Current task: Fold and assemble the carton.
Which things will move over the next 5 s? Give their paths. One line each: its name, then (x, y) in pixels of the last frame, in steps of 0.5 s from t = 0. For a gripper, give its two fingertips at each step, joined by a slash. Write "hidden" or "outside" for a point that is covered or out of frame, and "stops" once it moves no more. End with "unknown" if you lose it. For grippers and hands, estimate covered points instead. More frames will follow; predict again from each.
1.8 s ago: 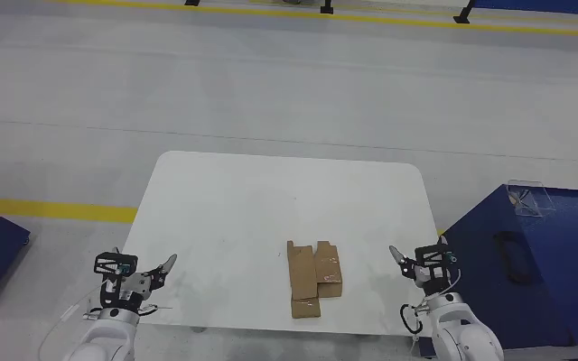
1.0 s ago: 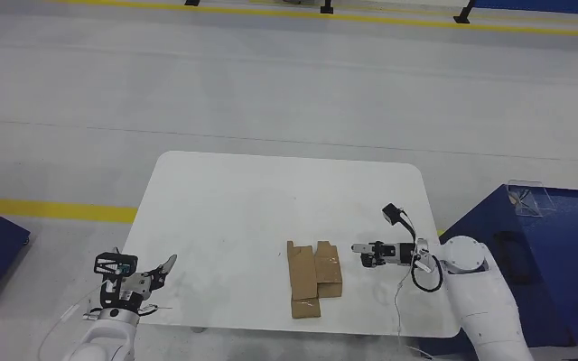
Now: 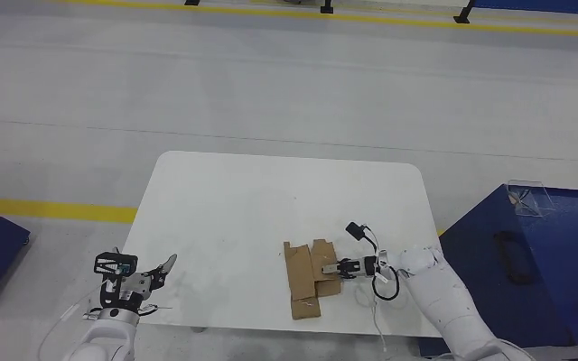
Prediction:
brown cardboard carton: (310, 275) (290, 251) (285, 244) (282, 238) (290, 234) (332, 215) (373, 196) (387, 187) (312, 213) (346, 193) (414, 167)
robot's right gripper: (321, 269)/(329, 272) (305, 252)/(305, 252) (307, 246)/(307, 245) (309, 246)/(308, 246) (315, 243)/(314, 243) (438, 209)/(437, 209) (372, 195)/(372, 195) (444, 193)/(442, 192) (324, 241)/(324, 240) (359, 214)/(360, 213) (460, 173)/(461, 172)

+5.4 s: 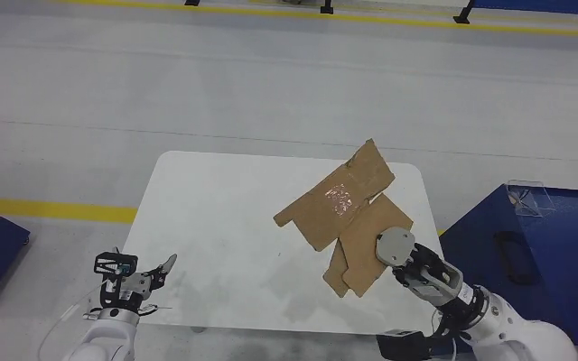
brown cardboard carton: (351, 218) (387, 220) (356, 218) (330, 219) (350, 207) (380, 186) (383, 185) (363, 207) (337, 232) (321, 240) (304, 256)
robot's left gripper: (119, 249)/(178, 257) (119, 249)/(178, 257) (119, 249)/(178, 257) (119, 249)/(178, 257) (119, 249)/(178, 257) (119, 249)/(178, 257) (119, 249)/(178, 257) (119, 249)/(178, 257) (119, 249)/(178, 257) (130, 252)/(186, 260) (209, 265)/(201, 247)
robot's right gripper: (375, 236)/(376, 236) (411, 235)/(412, 235) (434, 204)/(434, 203) (344, 249)/(343, 248) (352, 245)/(352, 245) (444, 186)/(443, 186) (349, 218)/(349, 219) (416, 226)/(415, 226) (353, 245)/(353, 245) (350, 244)/(349, 245) (316, 269)/(315, 269)

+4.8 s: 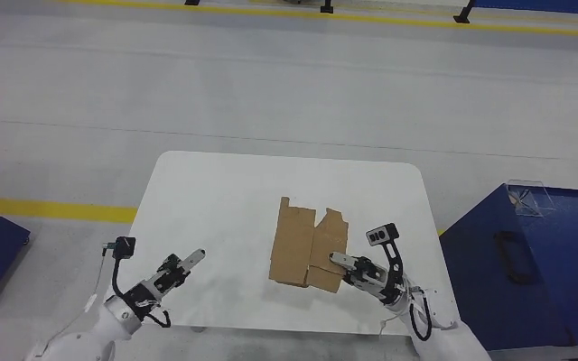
brown cardboard carton: (308, 248) (297, 267) (286, 287) (281, 291) (280, 234) (305, 233) (310, 237) (308, 234) (331, 245) (306, 273) (282, 309)
robot's left gripper: (184, 260)/(203, 252) (241, 287)/(240, 268) (261, 290)/(261, 287) (263, 293)/(263, 293) (260, 234)/(259, 233) (288, 238)/(288, 237) (292, 240)/(291, 239) (284, 236)/(269, 226) (242, 223)/(202, 218) (237, 216)/(215, 231) (272, 241)/(280, 265)
robot's right gripper: (329, 255)/(328, 255) (305, 288)/(304, 289) (305, 292)/(305, 292) (319, 285)/(298, 298) (361, 274)/(328, 265) (353, 263)/(326, 251) (328, 260)/(314, 255) (326, 249)/(326, 249) (349, 241)/(348, 241) (320, 275)/(320, 275) (309, 318)/(309, 318)

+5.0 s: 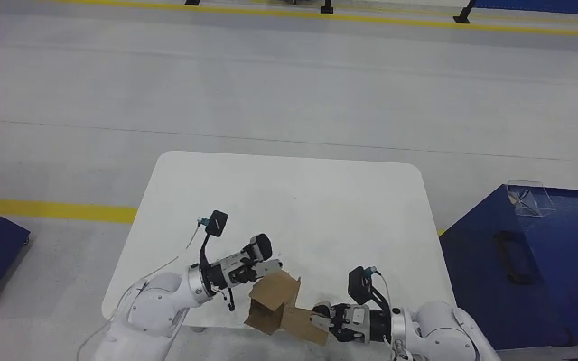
brown cardboard carton: (282, 309) (282, 313) (282, 318) (287, 310) (292, 292) (291, 288) (290, 286) (289, 283) (290, 278) (294, 264) (297, 250)
robot's left gripper: (272, 241)/(280, 265) (280, 273)/(295, 285) (289, 272)/(296, 283) (287, 255)/(292, 267) (244, 248)/(261, 268) (229, 264)/(263, 286) (245, 268)/(281, 287) (267, 271)/(280, 277) (278, 262)/(278, 262) (295, 277)/(295, 276) (300, 265)/(300, 265)
robot's right gripper: (309, 318)/(309, 318) (310, 323)/(310, 323) (306, 326)/(306, 325) (305, 325)/(305, 325) (312, 295)/(312, 294) (304, 294)/(304, 294) (297, 296)/(298, 296) (300, 294)/(301, 293) (303, 306)/(309, 283) (352, 266)/(339, 256) (369, 243)/(358, 237)

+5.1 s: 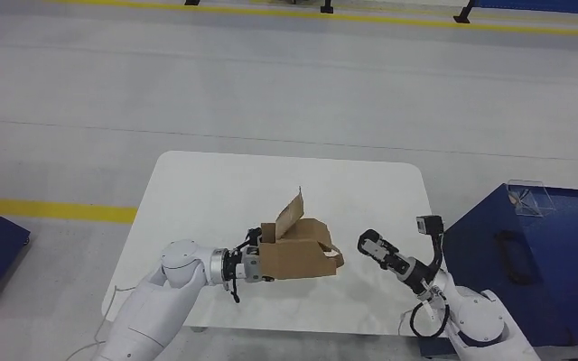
brown cardboard carton: (298, 247) (301, 250) (294, 242) (292, 236) (298, 248) (302, 255) (302, 255) (300, 254) (299, 251) (285, 234) (290, 237)
robot's left gripper: (301, 262)/(301, 261) (303, 258)/(303, 258) (299, 251)/(299, 251) (295, 247)/(295, 247) (299, 256)/(299, 255) (305, 267)/(305, 267) (302, 262)/(302, 261) (304, 261)/(304, 260) (303, 257)/(303, 256) (290, 239)/(290, 239) (294, 242)/(294, 241)
robot's right gripper: (365, 243)/(360, 237) (334, 251)/(346, 249) (324, 254)/(335, 252) (321, 262)/(332, 255) (333, 241)/(343, 242) (320, 240)/(334, 240) (340, 237)/(350, 232) (322, 249)/(334, 242) (328, 243)/(338, 237) (343, 240)/(353, 235) (312, 244)/(332, 237)

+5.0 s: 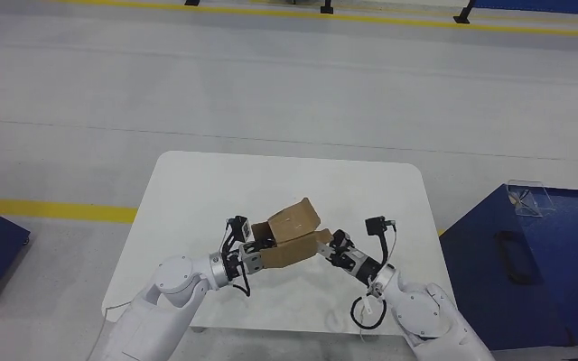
robot's left gripper: (294, 242)/(294, 241) (294, 243)/(294, 243) (295, 244)/(295, 243) (292, 244)/(292, 243) (293, 245)/(293, 245) (292, 247)/(292, 247) (293, 249)/(293, 248) (298, 251)/(298, 251) (300, 252)/(300, 251) (298, 250)/(298, 249) (299, 247)/(299, 247)
robot's right gripper: (312, 244)/(332, 237) (321, 225)/(352, 217) (316, 215)/(358, 205) (306, 230)/(346, 216) (294, 235)/(333, 221) (327, 224)/(359, 223) (310, 247)/(330, 246) (318, 241)/(334, 239) (316, 240)/(333, 236) (311, 239)/(328, 237) (320, 235)/(337, 235)

